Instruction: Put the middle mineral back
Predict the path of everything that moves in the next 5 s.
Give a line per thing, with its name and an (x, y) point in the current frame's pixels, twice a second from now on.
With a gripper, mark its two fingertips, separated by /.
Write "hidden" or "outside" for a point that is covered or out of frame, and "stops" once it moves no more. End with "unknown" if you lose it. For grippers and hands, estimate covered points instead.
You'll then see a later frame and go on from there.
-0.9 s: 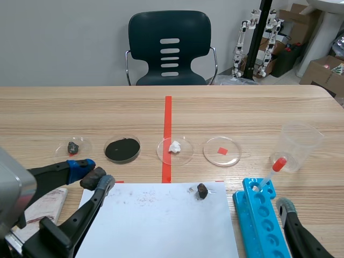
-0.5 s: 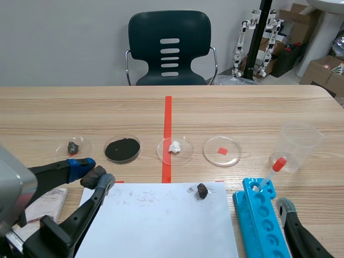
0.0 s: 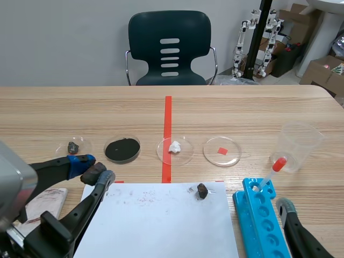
dark brown mineral: (94, 174) (96, 176) (117, 185) (142, 176) (155, 188) stops
left gripper: (93, 160)/(110, 174) (95, 162)/(112, 176) (115, 174)/(128, 185) (140, 168)/(151, 176) (152, 181)/(164, 188) (147, 181)/(165, 190) (143, 181)/(165, 193) (136, 176)/(171, 192) (128, 170)/(178, 191) stops

